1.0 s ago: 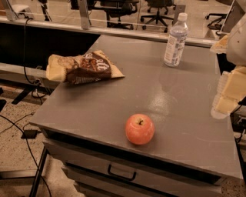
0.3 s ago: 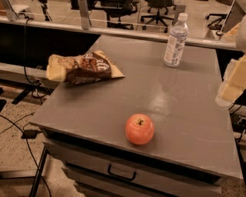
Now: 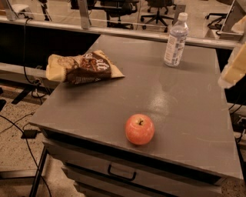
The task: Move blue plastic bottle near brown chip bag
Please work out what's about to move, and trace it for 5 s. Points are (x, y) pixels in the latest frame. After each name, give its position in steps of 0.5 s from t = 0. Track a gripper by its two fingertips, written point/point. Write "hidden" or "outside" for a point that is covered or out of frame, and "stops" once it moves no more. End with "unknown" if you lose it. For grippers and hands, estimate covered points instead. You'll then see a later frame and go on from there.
clear plastic water bottle: (176, 42) (176, 42) (176, 42) (176, 42) (176, 42) (176, 42) (176, 42) (176, 42) (175, 41) (170, 37) (159, 38)
robot gripper with yellow fingers: (223, 85)/(232, 30) (219, 59)/(237, 14) (214, 44)/(232, 13) (207, 45)/(223, 20) (191, 45)/(206, 30) (180, 41)/(192, 29) (171, 38)/(180, 29) (164, 38)/(173, 30) (161, 34)/(168, 29) (158, 29)/(165, 25) (150, 29)/(156, 25)

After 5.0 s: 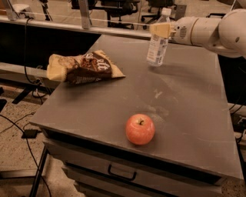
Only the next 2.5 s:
clear plastic water bottle: (159, 38) (151, 40) (142, 41) (137, 46) (133, 50) (132, 50)
robot gripper with yellow fingers: (150, 29)/(156, 25) (141, 31)/(147, 27) (133, 33)/(138, 28) (127, 38)/(133, 33) (121, 44)/(130, 35) (126, 49)/(135, 35)

